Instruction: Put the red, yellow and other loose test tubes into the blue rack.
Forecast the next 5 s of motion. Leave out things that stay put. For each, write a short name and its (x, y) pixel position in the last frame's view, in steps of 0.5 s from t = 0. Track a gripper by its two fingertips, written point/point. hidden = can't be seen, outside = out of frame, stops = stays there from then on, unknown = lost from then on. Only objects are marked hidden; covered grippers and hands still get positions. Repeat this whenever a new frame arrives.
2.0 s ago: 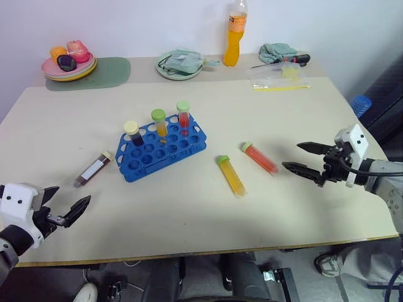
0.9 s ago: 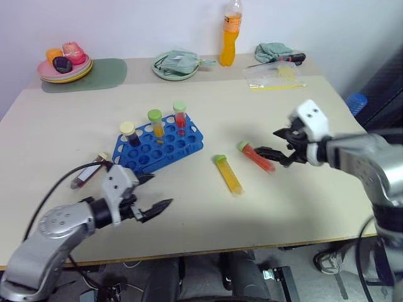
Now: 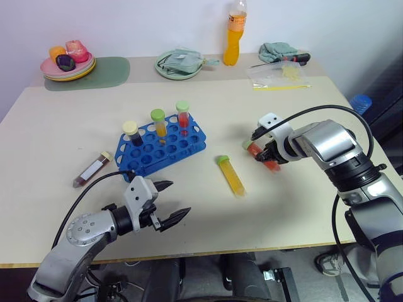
red test tube with light green cap: (261, 156) (196, 111) (187, 120) (187, 119) (188, 121) (190, 123) (193, 132) (193, 132) (193, 132) (191, 133) (189, 133)
yellow test tube with green cap: (231, 176) (231, 176) (231, 176) hidden hidden hidden hidden (236, 173) (253, 171) (217, 151) (181, 132)
left gripper: (174, 182)/(191, 208) (152, 166)/(173, 183) (150, 159)/(173, 176) (150, 162)/(173, 179) (150, 164)/(173, 180) (150, 165)/(172, 182) (149, 165)/(172, 182) (158, 164)/(179, 183) (164, 168)/(184, 186) (151, 166)/(173, 182) (138, 164)/(162, 177)
right gripper: (263, 147)/(255, 158) (201, 106)/(187, 112) (192, 114)/(179, 118) (191, 113)/(179, 116) (193, 116)/(180, 120) (194, 117)/(182, 121) (201, 109)/(178, 125) (249, 148)/(231, 164) (248, 142)/(231, 164) (217, 132)/(201, 148) (186, 121)/(170, 132)

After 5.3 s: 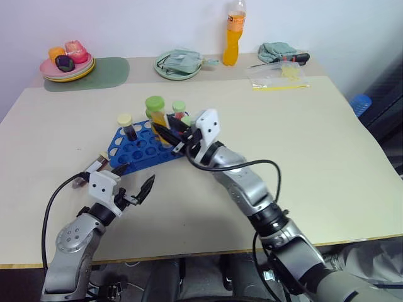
yellow test tube with green cap: (160, 121) (157, 129) (158, 130) (158, 130) (155, 131) (154, 132) (155, 131) (157, 130) (158, 132) (158, 138) (159, 142)
left gripper: (130, 163)/(155, 174) (128, 165)/(154, 177) (129, 165)/(156, 176) (130, 165)/(157, 176) (130, 167)/(156, 179) (131, 169)/(157, 180) (132, 168)/(158, 180) (132, 169)/(158, 180) (130, 169)/(157, 180) (127, 169)/(154, 180) (98, 161)/(128, 173)
right gripper: (167, 115)/(152, 123) (162, 123)/(149, 130) (163, 123)/(151, 130) (162, 122)/(150, 129) (159, 123)/(147, 131) (158, 123)/(146, 131) (159, 122)/(147, 130) (160, 121)/(149, 129) (159, 120)/(145, 131) (154, 120)/(136, 139) (154, 123)/(137, 151)

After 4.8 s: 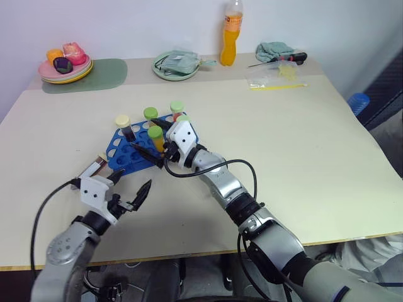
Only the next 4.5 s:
yellow test tube with green cap: (159, 142) (159, 142) (159, 142) (159, 142) (163, 140) stops
dark brown test tube with cream cap: (89, 171) (89, 171) (88, 170) (77, 158) (67, 118) (122, 130) (136, 137) (136, 140) (137, 144) (137, 145)
left gripper: (125, 169)/(152, 179) (71, 152)/(101, 167) (74, 147)/(90, 167) (78, 147)/(90, 156) (66, 108)/(78, 114) (112, 123)/(129, 125) (125, 128)/(143, 130) (123, 131)/(146, 137) (121, 134)/(149, 143) (104, 144)/(137, 155)
right gripper: (150, 120)/(130, 143) (164, 129)/(152, 161) (193, 137)/(185, 171) (197, 140)/(188, 173) (211, 142)/(199, 169) (226, 139)/(210, 159) (225, 136)/(208, 157) (228, 136)/(211, 156) (231, 135)/(214, 156) (249, 132)/(232, 152)

